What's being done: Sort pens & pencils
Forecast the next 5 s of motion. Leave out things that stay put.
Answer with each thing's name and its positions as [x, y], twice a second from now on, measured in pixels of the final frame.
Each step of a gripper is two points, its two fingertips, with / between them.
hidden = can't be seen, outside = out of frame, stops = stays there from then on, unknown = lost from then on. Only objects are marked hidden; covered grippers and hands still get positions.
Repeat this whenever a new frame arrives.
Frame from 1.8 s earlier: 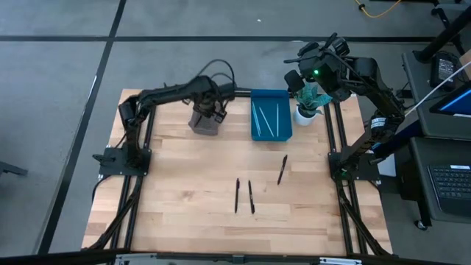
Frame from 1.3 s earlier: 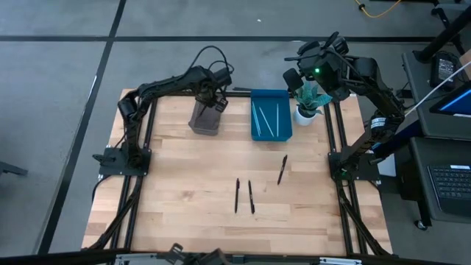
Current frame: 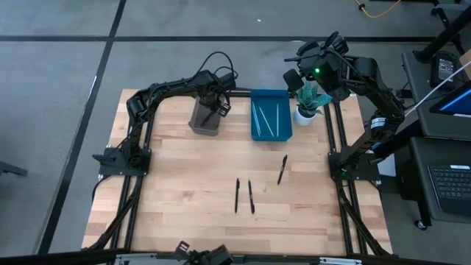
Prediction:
robot's left gripper: [210, 107]/[212, 109] [209, 108]/[212, 110] [218, 130]/[222, 132] [231, 170]/[235, 172] [232, 190]/[236, 192] [238, 188]/[242, 190] [238, 187]/[242, 189] [236, 186]/[240, 187] [236, 191]/[240, 192] stops

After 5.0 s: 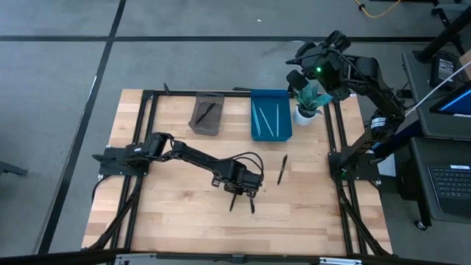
black pen: [235, 195] [230, 194] [226, 193] [220, 184] [213, 170] [214, 148] [208, 139] [206, 154] stops
robot's left gripper: [235, 191]/[236, 191] [231, 190]/[232, 190] [228, 188]/[229, 189] [220, 178]/[222, 178] [214, 165]/[216, 165] [214, 138]/[216, 139] [207, 114]/[209, 116] [208, 115]/[209, 117] [204, 144]/[207, 148] [204, 157]/[206, 161] [202, 157]/[204, 161]
robot's right gripper: [305, 50]/[309, 46] [305, 50]/[309, 46] [304, 50]/[309, 46] [304, 50]/[308, 47] [304, 50]/[308, 47] [306, 49]/[310, 45] [306, 49]/[310, 45] [306, 49]/[310, 45] [313, 47]/[317, 44] stops

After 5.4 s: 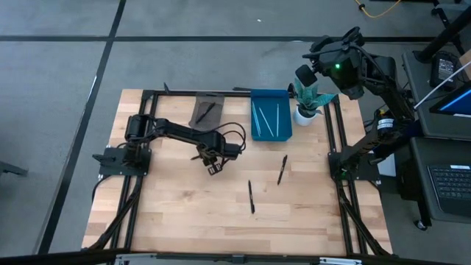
black pen: [206, 154] [206, 155] [205, 157] [206, 158] [208, 160] [210, 157] [211, 140] [210, 130] [209, 119] stops
robot's left gripper: [204, 154]/[206, 158] [205, 153]/[207, 157] [202, 156]/[204, 161] [204, 159]/[204, 160] [207, 162]/[207, 163] [209, 157]/[210, 158] [209, 140]/[210, 141] [205, 119]/[206, 120] [206, 106]/[207, 107] stops

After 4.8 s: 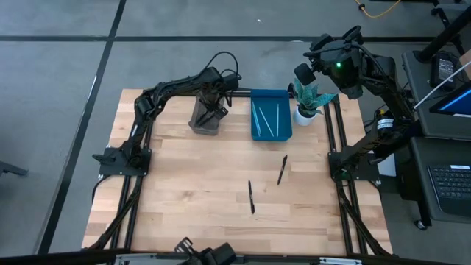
robot's left gripper: [207, 108]/[208, 109] [204, 110]/[206, 112] [230, 140]/[232, 143] [236, 173]/[238, 176] [241, 182]/[242, 185] [252, 170]/[254, 172] [263, 181]/[267, 182] [259, 185]/[264, 186] [251, 188]/[255, 188] [249, 193]/[253, 194] [249, 193]/[253, 193]
robot's right gripper: [313, 44]/[317, 41] [313, 44]/[317, 41] [313, 44]/[317, 40] [313, 44]/[317, 41] [312, 44]/[317, 41] [312, 44]/[317, 41] [315, 44]/[319, 39] [328, 36]/[333, 32] [322, 37]/[327, 33] [322, 36]/[326, 32] [318, 38]/[323, 34]

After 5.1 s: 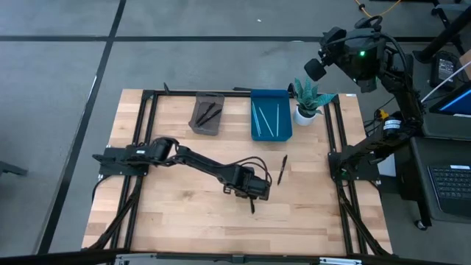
black pen: [251, 197] [251, 197] [250, 197] [246, 195] [238, 190] [231, 183] [230, 178] [222, 163] [215, 145] [208, 117] [206, 110]
robot's left gripper: [249, 194]/[253, 195] [249, 197]/[253, 197] [249, 196]/[250, 196] [244, 194]/[245, 195] [235, 191]/[236, 192] [231, 183]/[232, 184] [229, 178]/[230, 178] [222, 163]/[223, 163] [214, 145]/[216, 146] [204, 115]/[206, 116] [204, 102]/[206, 102]
robot's right gripper: [318, 38]/[323, 34] [318, 37]/[323, 33] [318, 37]/[323, 33] [318, 37]/[323, 33] [318, 37]/[323, 33] [318, 35]/[322, 31] [318, 34]/[322, 30] [318, 32]/[322, 28] [318, 32]/[322, 28] [318, 30]/[322, 26] [318, 27]/[323, 23]

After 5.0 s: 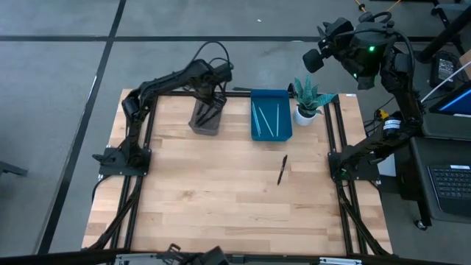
robot's left gripper: [204, 102]/[206, 102] [206, 103]/[208, 104] [206, 103]/[209, 105] [200, 103]/[203, 105] [183, 92]/[186, 94] [183, 94]/[186, 96] [183, 93]/[186, 96] [182, 90]/[185, 94] [179, 85]/[182, 88] stops
robot's right gripper: [318, 27]/[323, 23] [318, 26]/[323, 22] [318, 27]/[323, 23] [307, 54]/[311, 50] [278, 110]/[280, 107] [278, 145]/[281, 143] [276, 166]/[280, 165] [279, 168]/[286, 168] [277, 171]/[284, 172] stops

